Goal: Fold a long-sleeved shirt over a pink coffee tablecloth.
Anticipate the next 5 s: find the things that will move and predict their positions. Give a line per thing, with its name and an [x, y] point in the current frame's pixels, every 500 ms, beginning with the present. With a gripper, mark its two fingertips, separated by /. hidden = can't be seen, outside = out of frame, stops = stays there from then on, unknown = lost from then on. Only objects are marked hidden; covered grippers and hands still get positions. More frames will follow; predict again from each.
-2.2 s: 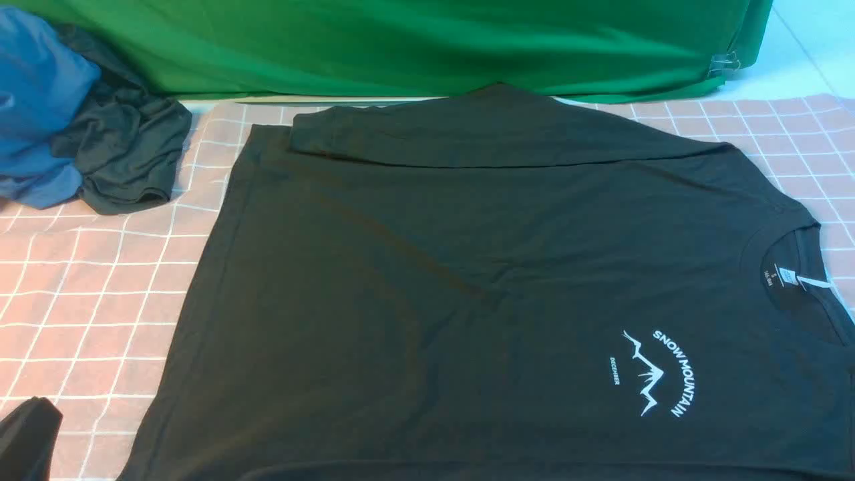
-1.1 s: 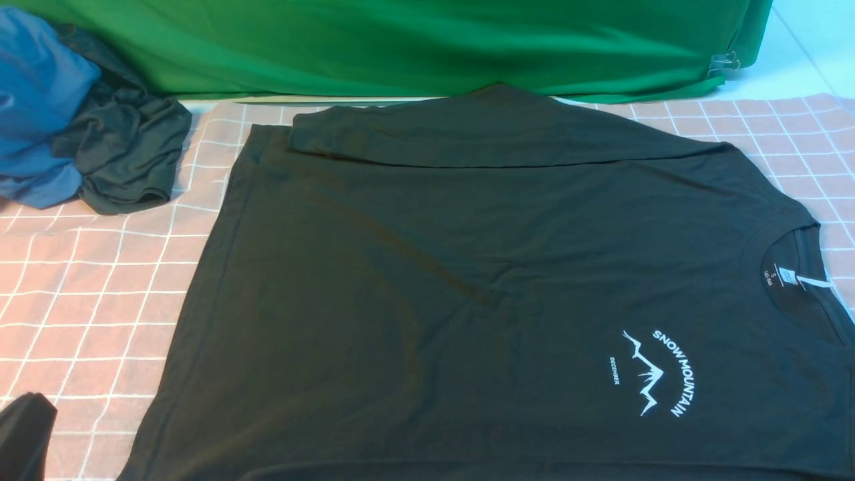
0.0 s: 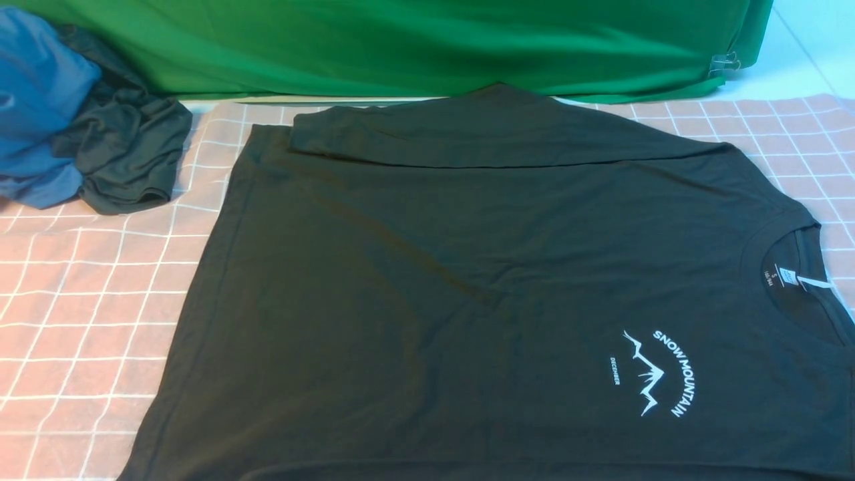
robot's left gripper: outside [149, 443]/[151, 442] outside outside outside outside outside [196, 403]/[205, 403] [212, 282]/[220, 282] [235, 243]/[243, 243] [213, 237]/[220, 236]
robot's right gripper: outside outside [731, 310]/[736, 308] [709, 271]/[714, 270] [709, 271]/[713, 269] [709, 268]/[713, 266] stops

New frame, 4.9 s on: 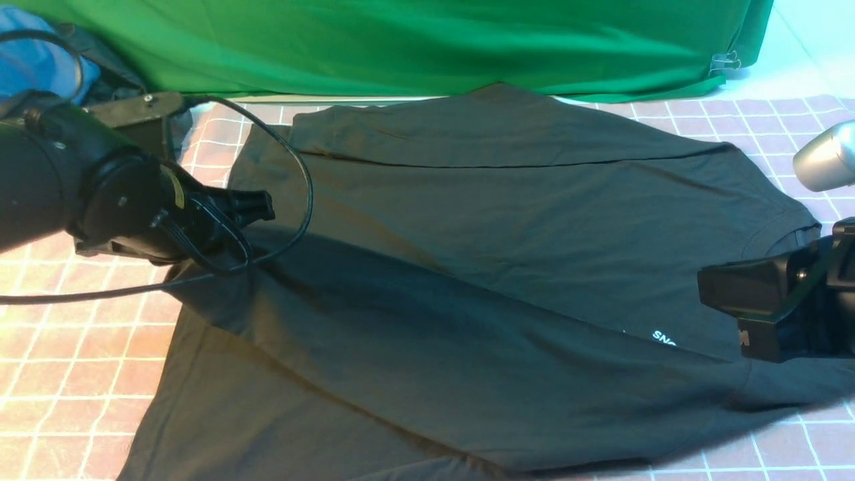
robot's left gripper: [208, 234]/[216, 233] [241, 217]/[247, 217] [245, 201]/[251, 200] [225, 206]/[234, 204] [205, 235]/[242, 222] [301, 394]/[302, 394] [296, 394]/[298, 393] [298, 393]/[299, 393] [307, 398]/[308, 398] [309, 389]/[310, 388] [316, 237]/[317, 237]
robot's right gripper: [707, 263]/[715, 260] [707, 263]/[715, 261] [706, 263]/[715, 260] [706, 265]/[716, 262] [708, 335]/[712, 334] [653, 365]/[656, 364] [676, 430]/[680, 429] [701, 436]/[705, 435] [647, 434]/[650, 433] [686, 476]/[690, 475] [721, 349]/[725, 348]

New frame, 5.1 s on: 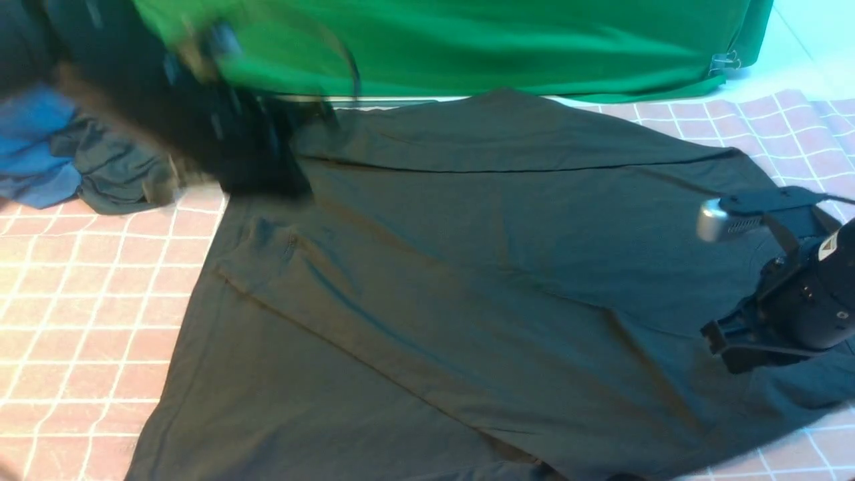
robot's left gripper: [291, 171]/[292, 170] [278, 95]/[287, 90] [279, 123]/[313, 103] [300, 140]/[308, 136] [287, 102]/[289, 101] [269, 112]/[272, 111] [271, 147]/[274, 147] [254, 254]/[257, 254] [242, 259]/[252, 257] [173, 304]/[227, 298] [117, 466]/[172, 457]
robot's right gripper: [725, 347]/[729, 346] [743, 309]/[747, 309] [743, 311]/[747, 310] [740, 311]/[744, 311] [739, 313]/[743, 312] [738, 302]/[743, 302] [736, 292]/[741, 291] [736, 288]/[740, 288] [745, 284]/[751, 283] [768, 255]/[775, 253] [769, 255]/[777, 253]

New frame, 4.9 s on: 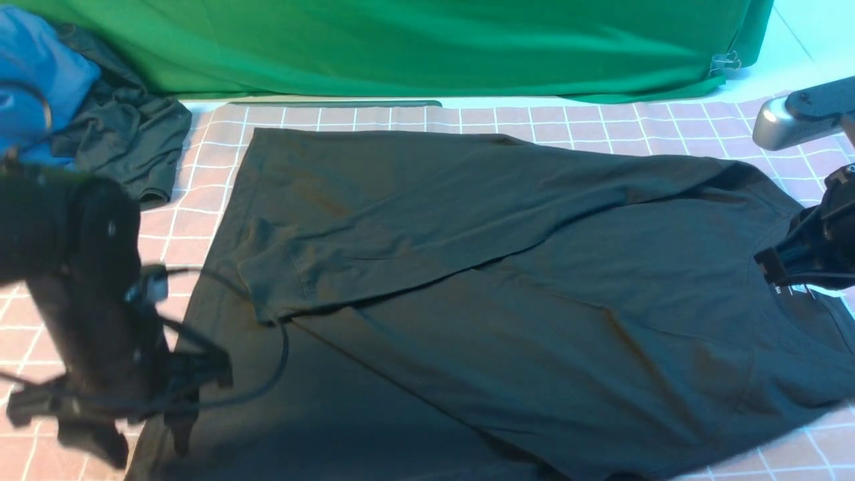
dark long-sleeved shirt: [485, 313] [485, 313] [485, 313] [485, 313] [484, 311] [484, 311] [487, 298] [491, 278] [494, 257] [498, 236] [502, 215]
robot's left gripper: [121, 451]/[176, 442] outside/[146, 480] outside outside [101, 420]/[106, 419] [98, 421]/[103, 419] [96, 405]/[101, 404] [126, 306]/[131, 305] [166, 162]/[170, 160] [218, 95]/[221, 94] [227, 84]/[230, 83]
robot's right gripper: [770, 255]/[777, 253] [770, 258]/[778, 256] [770, 257]/[778, 255] [771, 262]/[780, 259] [810, 370]/[827, 367] [742, 410]/[795, 406] [766, 415]/[772, 414] [809, 322]/[815, 321] [771, 216]/[776, 216] [707, 143]/[711, 143] [717, 136]/[721, 136]

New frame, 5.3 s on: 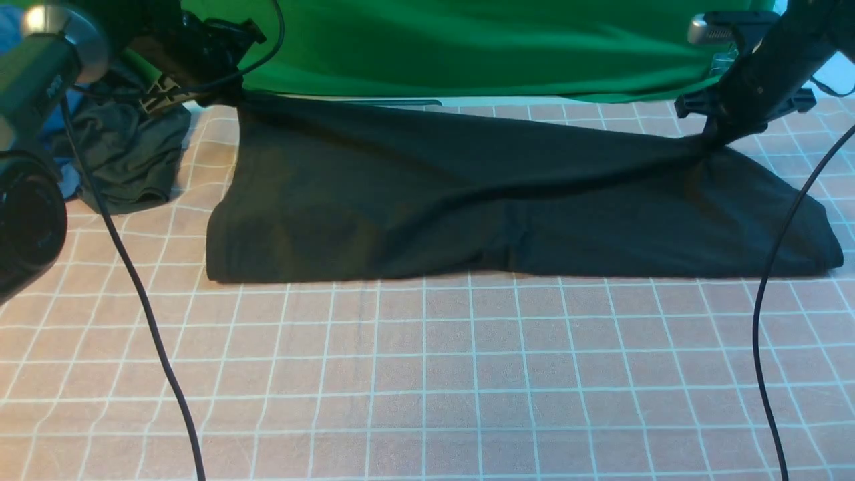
dark long-sleeved shirt: [505, 200] [498, 205] [491, 210] [484, 214] [477, 219] [471, 223] [464, 228] [460, 249] [457, 282] [455, 315] [453, 347]
robot's left gripper: [232, 90]/[235, 89] [194, 95]/[225, 83] [188, 219]/[190, 219] [192, 262]/[246, 252] [235, 273]/[250, 270] [140, 256]/[143, 256] [125, 263]/[128, 263] [96, 305]/[100, 304] [39, 407]/[46, 404] outside/[67, 338] [311, 289]/[312, 289]
robot's right gripper: [707, 131]/[714, 131] [692, 108]/[714, 107] [780, 43]/[784, 42] [767, 50]/[771, 50] [765, 57]/[769, 57] [822, 171]/[833, 169] [739, 244]/[793, 249] [788, 288]/[797, 289] [842, 421]/outside [843, 382]/outside [646, 288]/[649, 287]

